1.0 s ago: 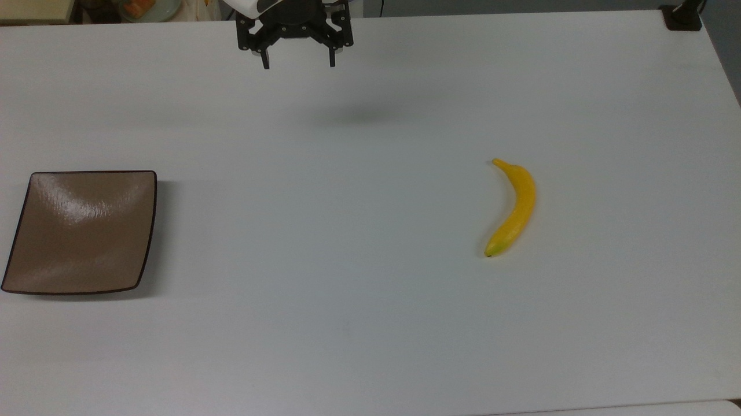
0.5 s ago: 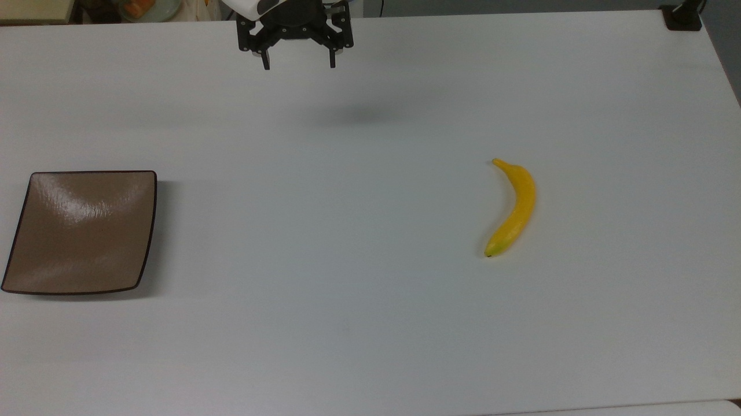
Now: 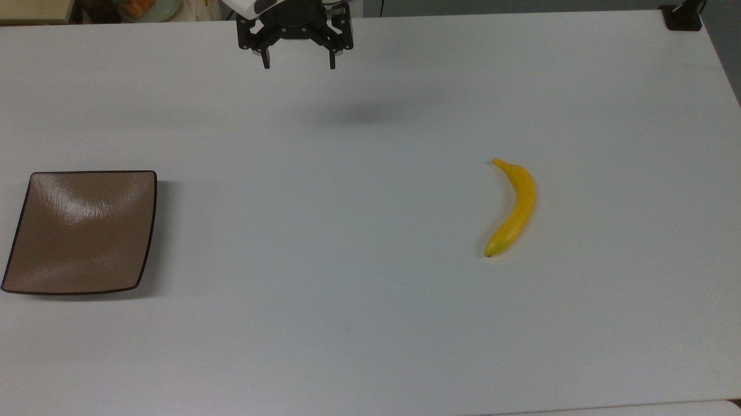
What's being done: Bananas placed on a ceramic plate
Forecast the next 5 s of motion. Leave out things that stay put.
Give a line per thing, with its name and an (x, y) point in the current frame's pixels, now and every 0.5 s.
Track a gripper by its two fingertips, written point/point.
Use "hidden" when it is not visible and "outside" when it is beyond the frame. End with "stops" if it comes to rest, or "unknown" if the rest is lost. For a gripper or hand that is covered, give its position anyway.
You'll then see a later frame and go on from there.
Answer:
yellow banana: (519, 208) (519, 208) (519, 208) (519, 208) (519, 208) (519, 208) (519, 208) (519, 208) (512, 214) (493, 210) (433, 202)
gripper: (269, 65)/(329, 65) (278, 69)/(337, 70) (295, 92)/(352, 98) (356, 119)/(412, 128) (419, 144)/(474, 153) (471, 171)/(524, 179) (490, 202)/(541, 211) (503, 212)/(537, 219) (509, 217)/(526, 220) (497, 217)/(513, 220) (431, 205)/(448, 208)

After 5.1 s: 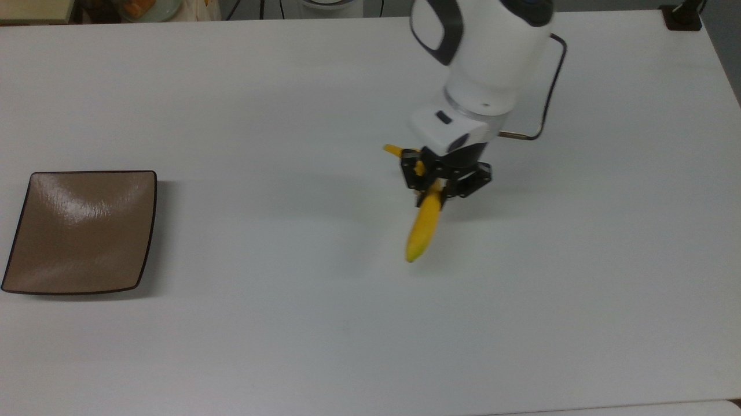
yellow banana: (425, 201) (313, 188) (195, 184) (109, 186) (77, 194) (103, 221) (102, 216) (105, 223) stops
gripper: (419, 204)/(436, 207) (311, 191)/(330, 195) (197, 178)/(217, 183) (116, 175)/(134, 182) (83, 186)/(100, 194) (67, 181)/(117, 205) (89, 147)/(141, 169) (136, 69)/(193, 83) (197, 46)/(259, 51) (212, 51)/(273, 55) (243, 55)/(303, 55)

